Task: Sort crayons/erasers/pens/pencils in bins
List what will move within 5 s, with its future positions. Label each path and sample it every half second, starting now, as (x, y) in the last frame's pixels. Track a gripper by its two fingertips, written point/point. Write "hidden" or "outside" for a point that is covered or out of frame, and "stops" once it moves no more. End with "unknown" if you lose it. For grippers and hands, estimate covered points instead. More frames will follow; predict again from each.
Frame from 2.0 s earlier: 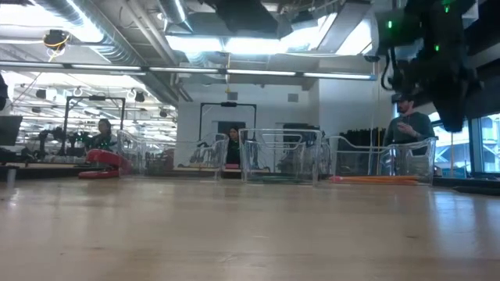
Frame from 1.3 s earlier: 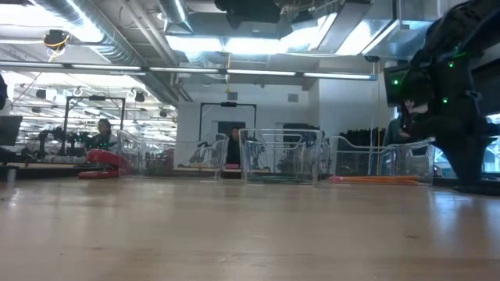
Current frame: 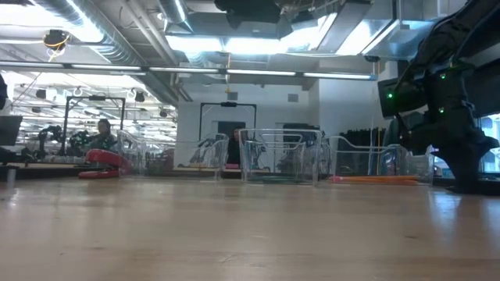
black pen: (482, 190) (473, 187) (434, 162) (353, 94) (302, 53) (291, 42) (291, 42) (291, 43) (290, 45) stops
robot's left gripper: (278, 18)/(278, 13) (278, 18)/(278, 13) (278, 18)/(278, 13) (262, 25)/(263, 20) (269, 29)/(271, 24) (267, 36)/(271, 31) (282, 38)/(285, 33) (284, 33)/(288, 28) (296, 38)/(300, 34) (297, 37)/(297, 36) (296, 38)/(297, 38)
robot's right gripper: (467, 194)/(470, 194) (458, 192)/(460, 192) (399, 159)/(401, 160) (333, 86)/(334, 89) (294, 40)/(294, 43) (283, 20)/(284, 23) stops

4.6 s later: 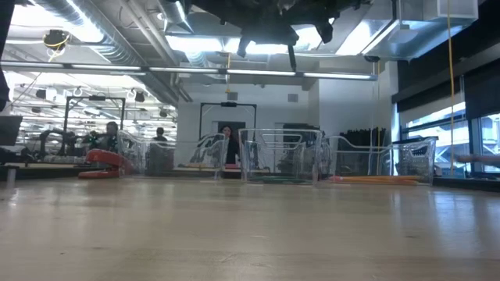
black pen: (290, 47) (289, 47) (261, 58) (220, 79) (200, 119) (181, 159) (177, 169) (177, 172) stops
robot's left gripper: (297, 37)/(298, 36) (296, 39)/(297, 38) (292, 39)/(293, 38) (222, 74)/(223, 74) (188, 121)/(188, 122) (180, 158)/(180, 159) (179, 166)/(178, 166) (180, 160)/(180, 161) (200, 78)/(201, 77) (203, 7)/(201, 2) outside
robot's right gripper: (283, 18)/(284, 23) (283, 19)/(283, 22) (285, 11)/(286, 23) outside/(308, 5) outside/(306, 9) outside/(306, 9) (321, 28)/(321, 38) (330, 32)/(329, 41) (405, 49)/(397, 59) outside outside

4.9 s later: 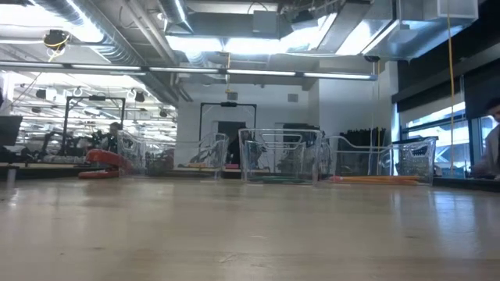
black pen: hidden hidden hidden hidden hidden hidden hidden (370, 124) (276, 57) (256, 38) (252, 36)
robot's left gripper: outside outside outside outside outside outside outside outside (216, 3)/outside (220, 11)/(218, 6) (222, 9)/(219, 4)
robot's right gripper: outside outside outside outside outside outside outside (379, 132)/(379, 132) (281, 65)/(282, 67) (260, 43)/(261, 45) (252, 40)/(253, 42)

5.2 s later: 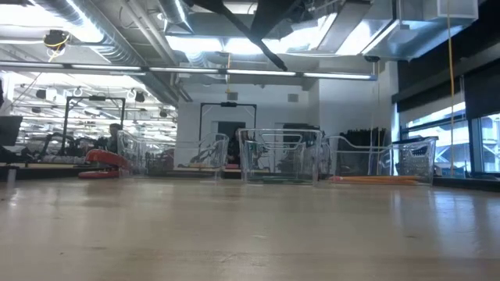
black pen: (250, 35) (251, 36) (241, 47) (205, 82) (189, 120) (186, 148) (184, 173) stops
robot's left gripper: (223, 12)/(220, 7) (222, 10)/(221, 9) (218, 14)/(218, 13) (194, 59)/(194, 59) (179, 97)/(179, 97) (171, 131)/(172, 131) (167, 135)/(169, 135) (177, 81)/(177, 81) (150, 24)/(150, 24) (142, 17)/(142, 17) (130, 22)/(130, 22)
robot's right gripper: (252, 40)/(253, 42) (253, 41)/(254, 43) (253, 39)/(256, 44) outside/(271, 4) outside outside/(273, 0) outside/(273, 2) (307, 8)/(307, 8) outside outside outside

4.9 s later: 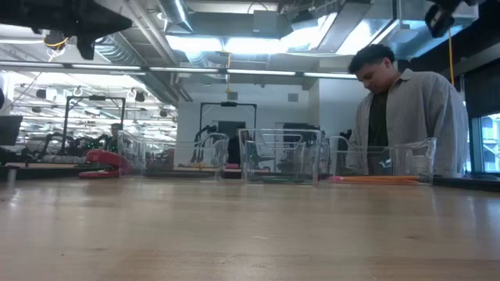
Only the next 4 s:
robot's left gripper: (133, 24)/(133, 24) (128, 20)/(128, 20) (138, 52)/(138, 52) (138, 64)/(138, 64) (138, 70)/(138, 70) stops
robot's right gripper: outside (433, 7)/(433, 7) (419, 35)/(419, 36) (406, 62)/(406, 62) stops

